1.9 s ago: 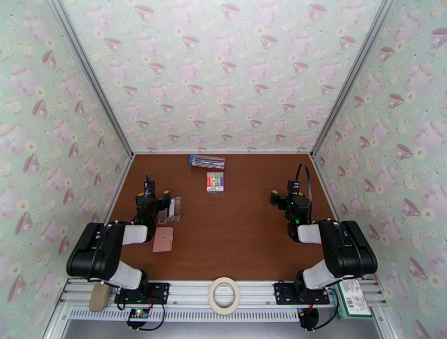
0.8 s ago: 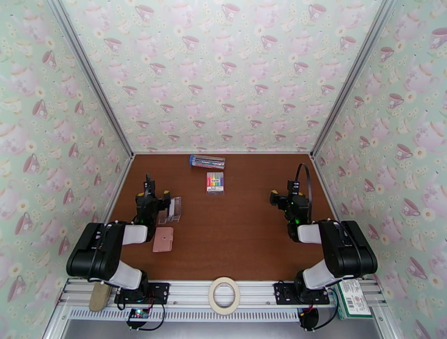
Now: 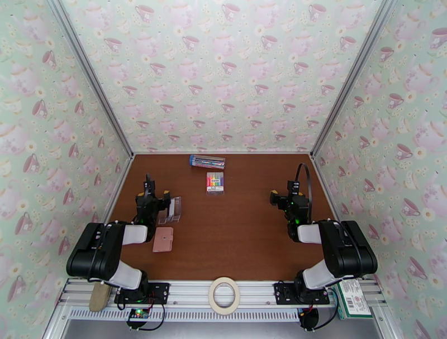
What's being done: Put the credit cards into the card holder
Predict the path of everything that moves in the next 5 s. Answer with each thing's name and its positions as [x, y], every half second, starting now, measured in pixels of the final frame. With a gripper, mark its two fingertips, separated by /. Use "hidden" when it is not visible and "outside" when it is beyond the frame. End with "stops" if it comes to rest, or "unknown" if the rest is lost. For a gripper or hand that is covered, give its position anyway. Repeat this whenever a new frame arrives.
clear plastic card box: [170, 210] [170, 210] [170, 210] [170, 210] [170, 210] [170, 210] [170, 210] [170, 210] [170, 210] [169, 212] [184, 212]
left gripper: [140, 193]/[167, 191] [140, 193]/[167, 191] [141, 194]/[167, 191] [142, 192]/[166, 191] [145, 178]/[156, 182] [149, 183]/[154, 190] [153, 198]/[157, 206] [155, 200]/[159, 209] stops
right gripper: [273, 190]/[300, 193] [273, 190]/[300, 193] [273, 190]/[300, 193] [274, 189]/[298, 191] [280, 180]/[292, 177] [258, 185]/[263, 179] [202, 203]/[204, 196] [180, 206]/[180, 199] [176, 207]/[178, 201] [176, 208]/[178, 205] [191, 209]/[193, 207]

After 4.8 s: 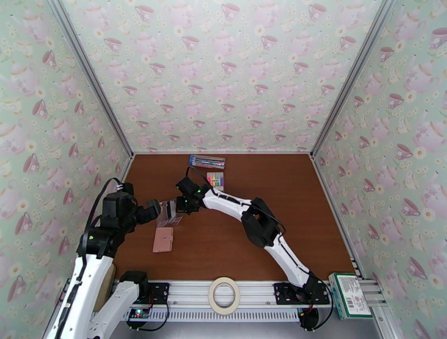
clear plastic card box: [169, 213] [205, 211] [242, 209] [272, 208] stops
pink card holder: [163, 239] [164, 241] [164, 242] [165, 243] [165, 243] [165, 243] [165, 243] [167, 243] [174, 243] [184, 244] [195, 245]
left gripper: [156, 200]/[160, 209] [158, 201]/[162, 209] [160, 201]/[163, 210] [162, 202]/[165, 210] [163, 202]/[166, 210] [165, 202]/[167, 211] [169, 210]/[171, 218] [172, 222]/[175, 229] [178, 230]/[180, 236] [186, 235]/[186, 240] [193, 240]/[193, 244]
right gripper: [176, 209]/[178, 207] [212, 208]/[215, 206] [249, 207]/[251, 206] [279, 206]/[281, 205] [281, 205]/[283, 204] [281, 204]/[283, 201] [281, 194]/[283, 188] [276, 190]/[279, 183] [264, 200]/[266, 192] [249, 212]/[251, 204] [234, 225]/[235, 216]

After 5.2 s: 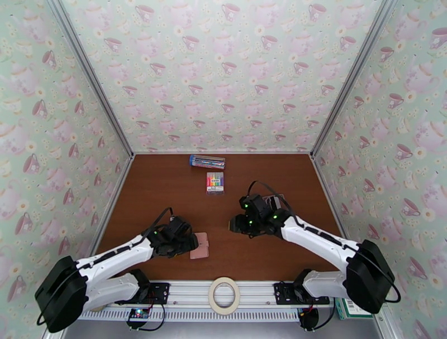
pink card holder: [199, 246] [203, 246] [220, 246] [233, 246] stops
left gripper: [196, 242]/[196, 246] [202, 242]/[202, 246] [216, 241]/[216, 246] [227, 240]/[227, 245] [222, 239]/[222, 244] [214, 235]/[215, 242] [212, 234]/[213, 241] [212, 234]/[213, 241] [213, 235]/[214, 242] stops
right gripper: [228, 230]/[229, 221] [222, 233]/[222, 225] [227, 232]/[228, 224] [233, 232]/[234, 224] [233, 238]/[238, 235] [233, 242]/[241, 244] [233, 245]/[240, 246] [234, 245]/[240, 247] [237, 245]/[240, 247] [239, 245]/[241, 246] [237, 239]/[239, 241]

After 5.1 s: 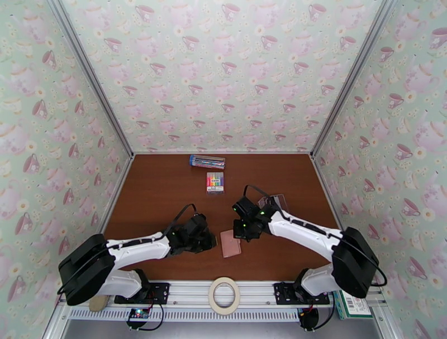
pink card holder: [230, 243] [238, 243] [230, 246] [214, 244] [222, 247] [224, 244] [228, 241] [222, 240] [226, 244] [216, 243] [219, 238]
left gripper: [216, 237]/[217, 244] [210, 233]/[212, 240] [209, 232]/[210, 239] [207, 234]/[209, 241] stops
right gripper: [237, 238]/[239, 239] [236, 232]/[236, 229] [233, 232]/[233, 229] [223, 230]/[223, 227] [214, 239]/[214, 236] [223, 234]/[223, 231] [240, 236]/[240, 234] [230, 229]/[230, 226] [228, 232]/[229, 229] [220, 236]/[220, 233] [225, 229]/[225, 226]

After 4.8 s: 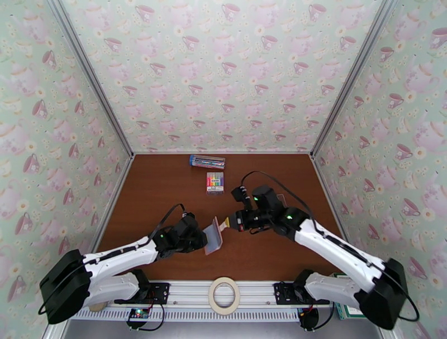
pink card holder: [212, 236] [233, 242] [226, 240] [219, 239] [220, 239] [221, 239] [222, 239] [225, 239] [227, 239] stops
left gripper: [205, 235]/[207, 242] [206, 235]/[207, 242] [206, 235]/[207, 242] [212, 234]/[213, 241] [217, 236]/[218, 241] [220, 237]/[221, 243] [224, 238]/[225, 243] [230, 237]/[230, 242] [234, 236]/[234, 241] stops
right gripper: [224, 225]/[225, 223] [225, 237]/[225, 234] [227, 233]/[227, 230] [230, 231]/[230, 229] [234, 233]/[234, 231] [238, 235]/[238, 232] [242, 235]/[242, 231] [241, 228]/[241, 222] [241, 224]/[241, 217] [242, 232]/[242, 225] [242, 238]/[243, 233]

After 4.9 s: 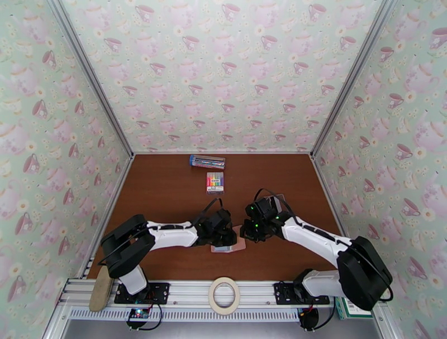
left gripper: [235, 238]/[235, 243] [232, 237]/[232, 242] [230, 236]/[230, 241] [224, 238]/[224, 243] stops
right gripper: [242, 237]/[243, 232] [242, 239]/[243, 234] [242, 241]/[242, 236] [242, 240]/[242, 236] [238, 232]/[239, 225] [251, 213]/[252, 206] [268, 203]/[272, 202] [271, 204]/[278, 205] [272, 206]/[279, 206] [273, 207]/[279, 207] [277, 208]/[281, 208]

